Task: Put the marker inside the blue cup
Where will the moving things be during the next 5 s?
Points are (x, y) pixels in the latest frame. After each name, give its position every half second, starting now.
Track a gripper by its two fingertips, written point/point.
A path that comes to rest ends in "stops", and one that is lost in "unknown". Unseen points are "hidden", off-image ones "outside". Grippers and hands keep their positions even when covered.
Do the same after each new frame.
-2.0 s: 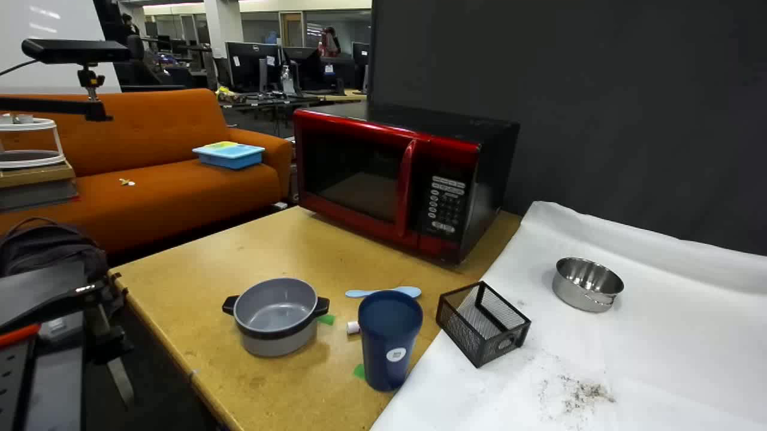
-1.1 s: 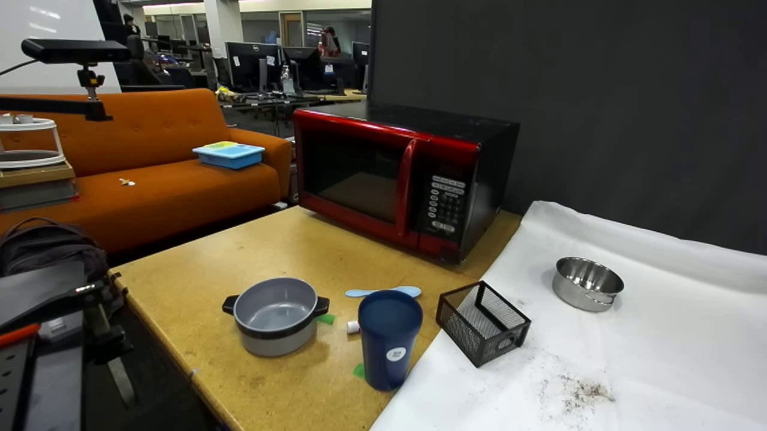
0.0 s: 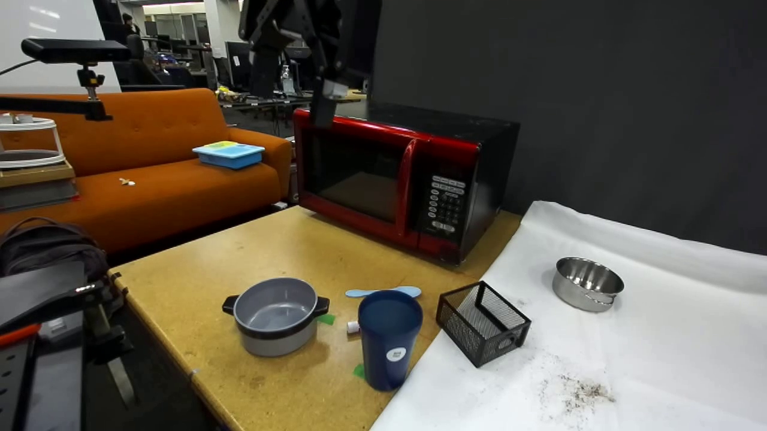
gripper: (322, 123)/(265, 98) (336, 150)/(289, 123) (342, 207)/(303, 187) (340, 210)/(304, 188) (356, 218)/(340, 185) (364, 259)/(362, 220) (380, 290)/(368, 254) (383, 290)/(371, 256) (392, 281)/(371, 252) (414, 300)/(387, 272) (419, 317)/(392, 290)

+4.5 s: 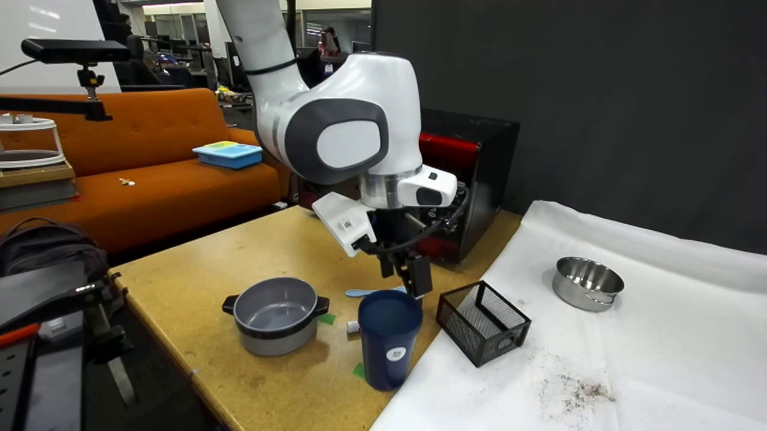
red and white marker: (383, 321) (383, 322) (383, 324) (382, 324) (382, 324) (423, 267) (427, 205) (416, 251) (405, 298) (401, 305) hidden
gripper: (415, 302)/(388, 275) (419, 318)/(392, 291) (402, 341)/(377, 312) (390, 332)/(376, 315) (384, 325)/(379, 319) (432, 267)/(425, 262) (434, 209)/(425, 204) (454, 236)/(445, 229) (417, 303)/(409, 293) (404, 310)/(397, 301) (423, 322)/(408, 303)

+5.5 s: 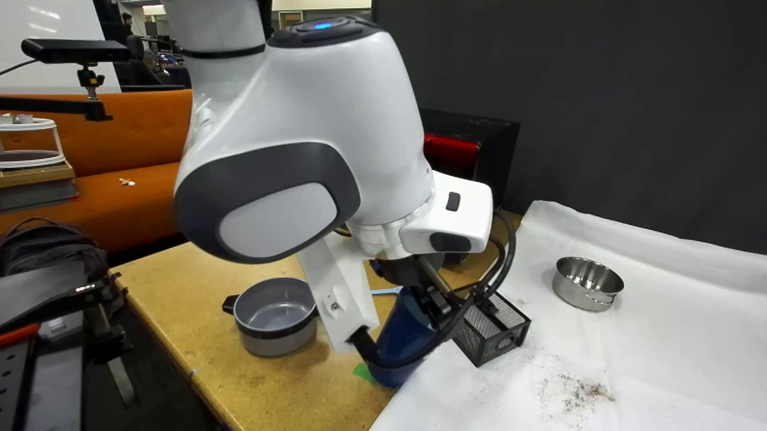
red and white marker: hidden hidden (411, 347) (427, 358) (442, 371) stops
dark blue cup: (406, 338) (403, 341) (403, 342) (421, 351) (439, 363) stops
gripper: (446, 327)/(417, 290) (439, 333)/(414, 299) (423, 324)/(410, 307) (424, 309)/(410, 289) (393, 319)/(382, 301) (378, 331)/(368, 310) (403, 327)/(380, 286) (436, 296)/(403, 254) (462, 309)/(432, 263) (475, 315)/(442, 270) (494, 336)/(445, 289)

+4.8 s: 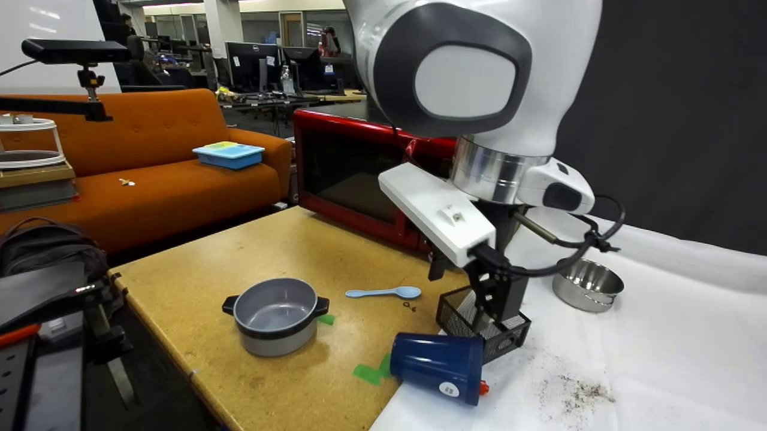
red and white marker: (442, 376) (442, 376) (442, 376) (442, 376) (442, 376) (442, 376) (443, 376) (459, 369) (475, 362) (439, 355) (398, 338)
dark blue cup: (439, 366) (439, 366) (439, 366) (439, 366) (439, 366) (438, 367) (438, 367) (454, 361) (470, 355) (435, 347) (393, 329)
black mesh holder: (483, 323) (483, 323) (483, 323) (483, 323) (483, 323) (484, 325) (491, 334) stops
gripper: (479, 324)/(437, 279) (502, 348)/(447, 300) (479, 350)/(428, 306) (481, 349)/(430, 306) (499, 348)/(443, 306) (490, 362)/(436, 319) (467, 375)/(420, 335) (458, 358)/(435, 338) (456, 330)/(453, 329) (419, 324)/(417, 322) (376, 309)/(374, 307)

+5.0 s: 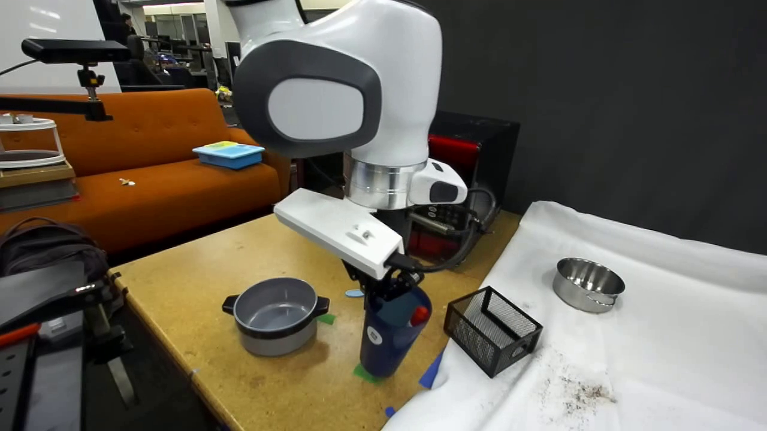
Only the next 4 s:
red and white marker: (398, 338) (437, 330) (472, 323) (519, 317) (551, 346) (566, 373) (573, 387) (576, 393) (581, 395)
dark blue cup: (393, 329) (429, 316) (478, 310) (534, 310) (570, 342) (586, 369) (594, 382) stops
gripper: (376, 309)/(374, 307) (410, 295)/(408, 294) (460, 288)/(458, 287) (510, 285)/(508, 283) (537, 306)/(535, 305) (570, 348)/(567, 347) (569, 357)/(564, 353) (579, 373)/(545, 343) (586, 358)/(534, 317)

